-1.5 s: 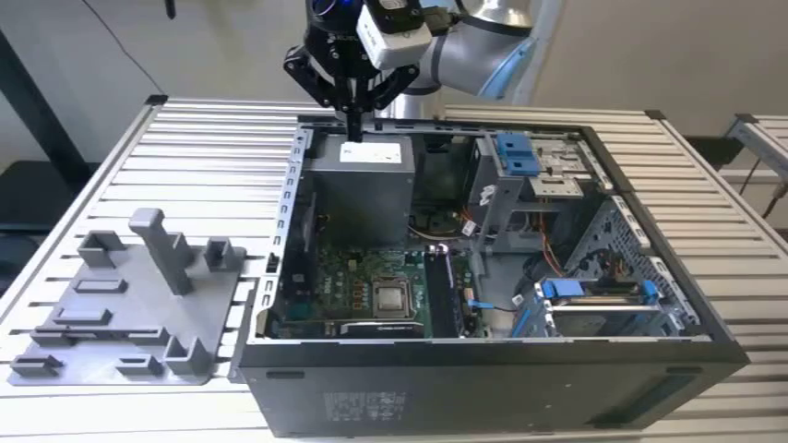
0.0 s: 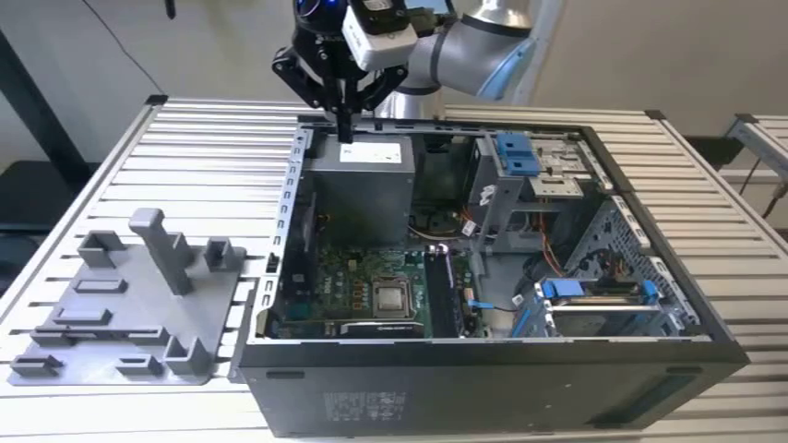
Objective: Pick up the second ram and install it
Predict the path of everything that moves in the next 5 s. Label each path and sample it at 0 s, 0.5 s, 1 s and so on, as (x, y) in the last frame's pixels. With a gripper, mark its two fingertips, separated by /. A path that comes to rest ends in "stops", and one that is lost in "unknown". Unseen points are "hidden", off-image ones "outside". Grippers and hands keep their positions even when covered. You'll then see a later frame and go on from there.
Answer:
gripper: (348, 138)/(347, 138) (339, 139)/(339, 139) (327, 140)/(327, 140) (316, 142)/(315, 142) (304, 143)/(303, 143) (293, 145)/(293, 145) (286, 146)/(285, 146) (278, 147)/(278, 147) (272, 148)/(272, 148) (265, 149)/(265, 149) (256, 150)/(255, 150)

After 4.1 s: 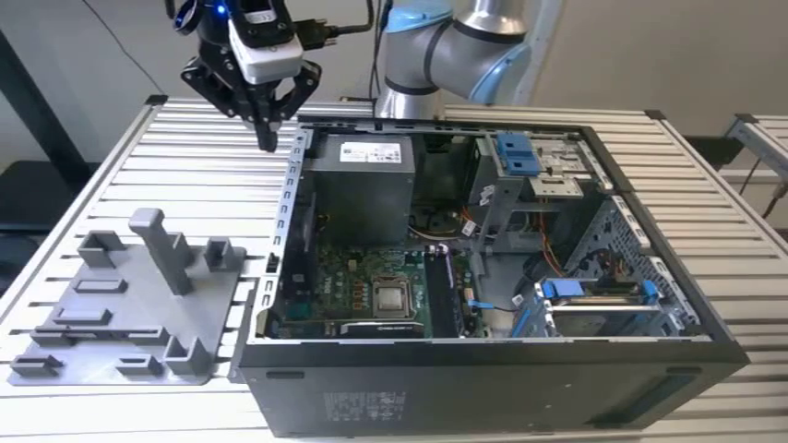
gripper: (271, 148)/(271, 148) (263, 149)/(263, 149) (254, 151)/(253, 151) (237, 153)/(237, 153) (222, 154)/(222, 154) (206, 156)/(206, 156) (191, 158)/(191, 158) (182, 161)/(182, 161) (171, 162)/(170, 162) (150, 163)/(150, 163) (128, 164)/(128, 164)

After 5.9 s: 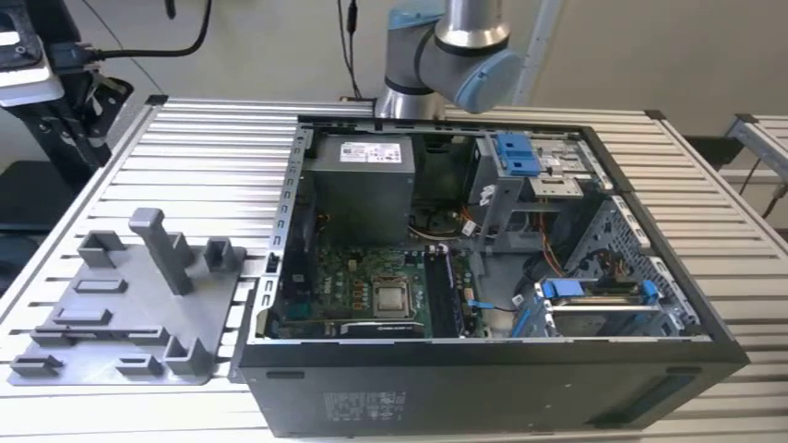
gripper: (100, 166)/(100, 166) (98, 169)/(97, 169) (88, 184)/(88, 184) (77, 200)/(77, 200) (65, 217)/(65, 217) (53, 234)/(52, 234) (44, 239)/(44, 239) stops

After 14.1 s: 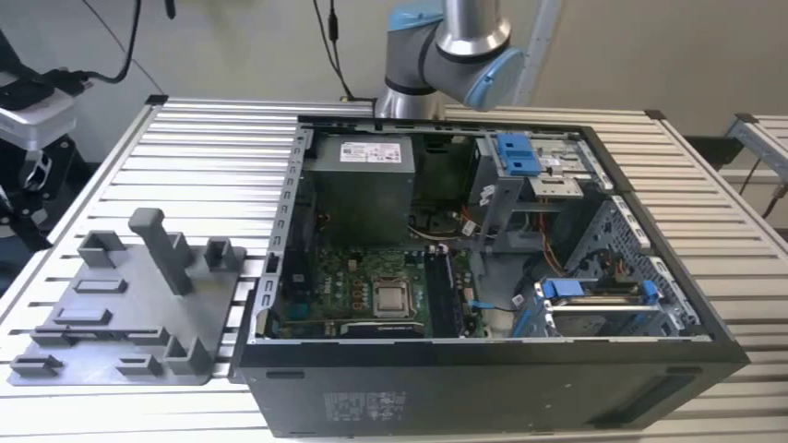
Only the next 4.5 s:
gripper: (41, 253)/(41, 254) (44, 252)/(43, 252) (46, 251)/(45, 251) (47, 250)/(47, 251) (49, 250)/(48, 250) (51, 249)/(50, 249) stops

